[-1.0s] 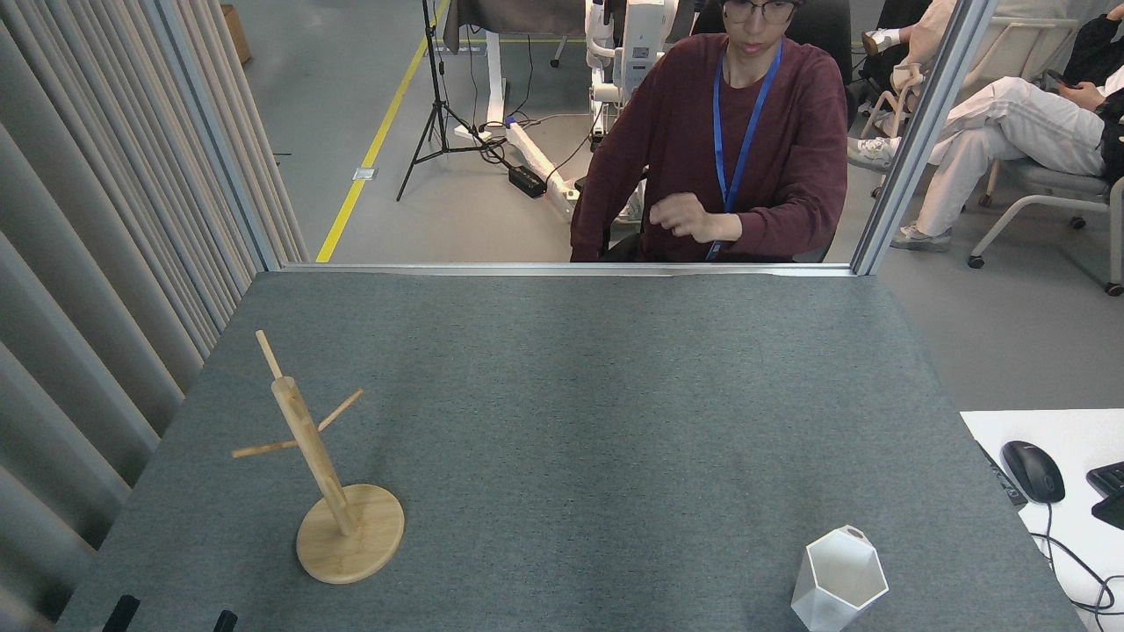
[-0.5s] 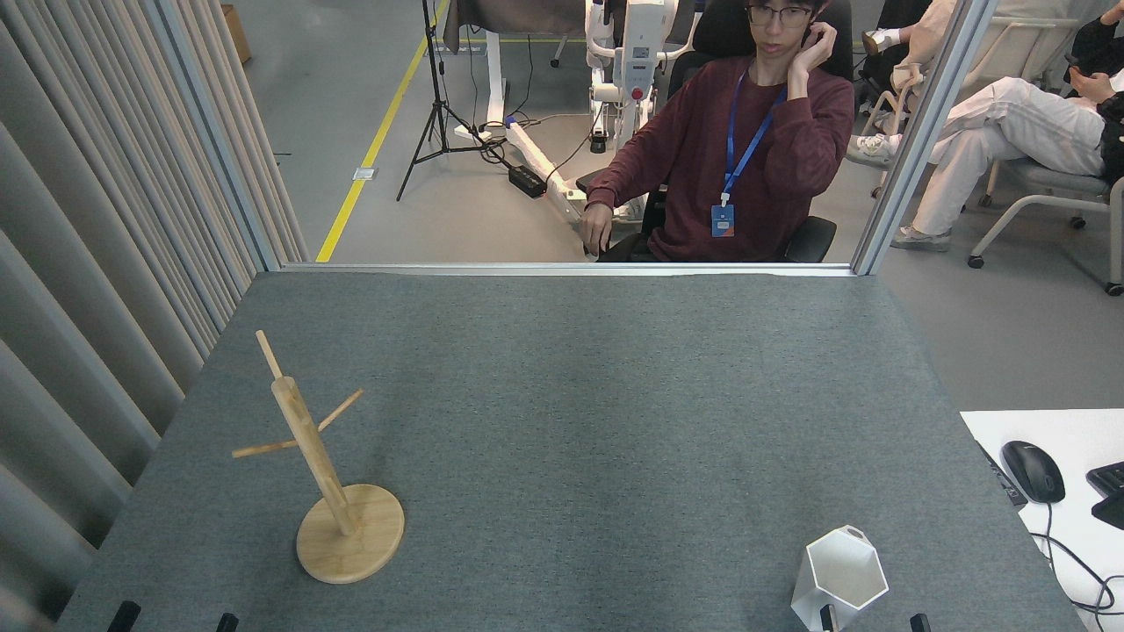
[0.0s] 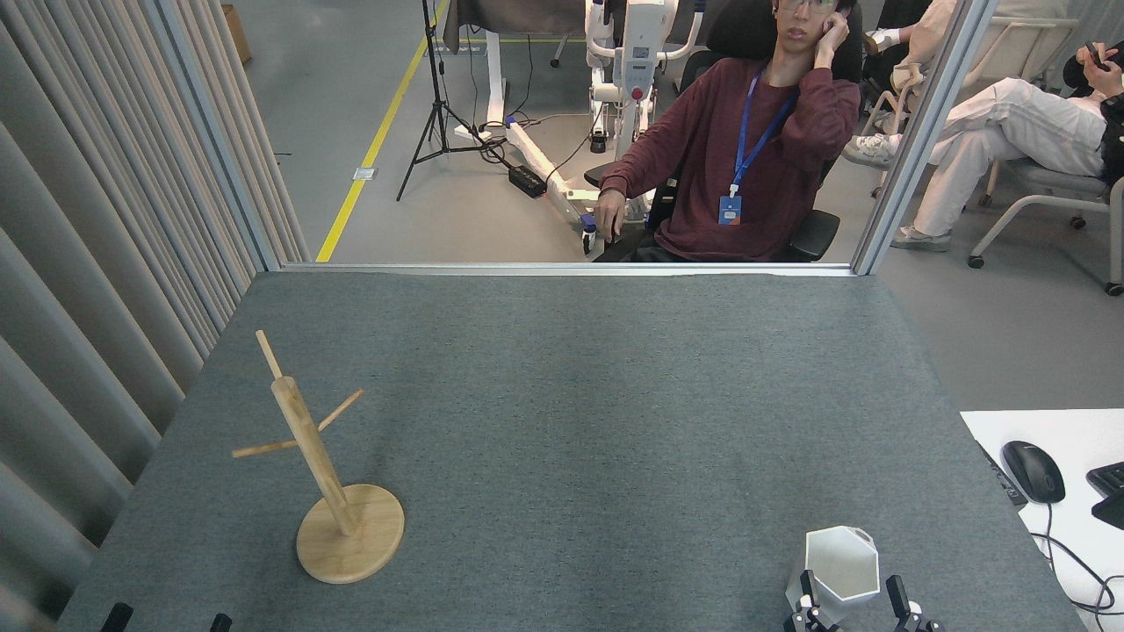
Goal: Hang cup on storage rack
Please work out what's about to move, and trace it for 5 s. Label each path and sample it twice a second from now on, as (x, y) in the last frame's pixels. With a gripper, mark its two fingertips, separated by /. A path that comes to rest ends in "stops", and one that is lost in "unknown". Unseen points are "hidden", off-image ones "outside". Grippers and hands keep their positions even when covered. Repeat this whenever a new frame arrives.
white hexagonal cup: (834, 572) (838, 574) (831, 565) (834, 562) (805, 478) (591, 491) (509, 537) (482, 556) (481, 555) (479, 563) (476, 568)
robot's left gripper: (131, 600)/(222, 609) (131, 599)/(221, 608) (121, 600)/(212, 609) (122, 599)/(214, 608) (283, 564)/(361, 601) (442, 543)/(507, 600) (467, 538)/(531, 599) (479, 536)/(544, 599) (490, 533)/(536, 576) stops
robot's right gripper: (887, 574)/(808, 572) (873, 569)/(795, 568) (862, 559)/(785, 557) (851, 552)/(800, 549) (828, 470)/(773, 470) (611, 476)/(552, 497) (528, 519)/(470, 550) (497, 538)/(438, 573) (510, 537)/(432, 583) (490, 526)/(397, 586) (596, 433)/(490, 464)

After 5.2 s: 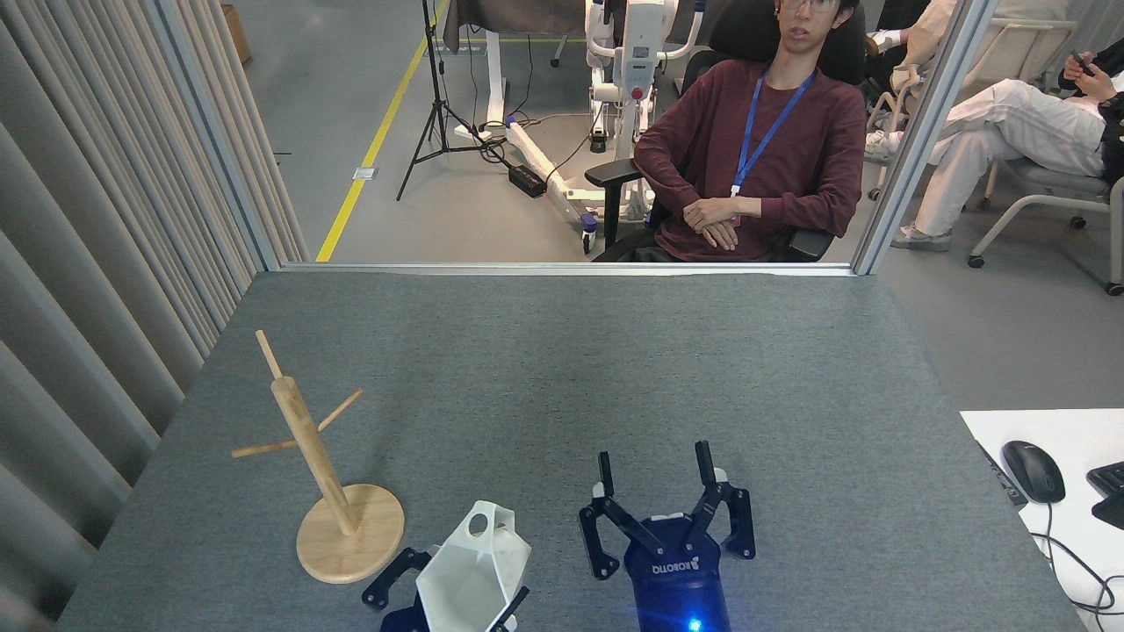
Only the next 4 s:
white hexagonal cup: (474, 571) (227, 571) (143, 548) (193, 516) (239, 500) (258, 495) (268, 493) (275, 482) (283, 489)
robot's left gripper: (480, 533)/(526, 576) (207, 531)/(270, 550) (109, 514)/(170, 529) (183, 470)/(231, 492) (214, 460)/(269, 496) (223, 451)/(282, 492) (228, 470)/(286, 512) (232, 501)/(289, 542) (179, 560)/(266, 588)
robot's right gripper: (694, 442)/(605, 455) (751, 558)/(672, 574) (757, 558)/(678, 571) (759, 556)/(679, 569) (773, 553)/(693, 564) (776, 554)/(696, 564) (777, 553)/(696, 563) (777, 552)/(696, 562) (788, 552)/(706, 561)

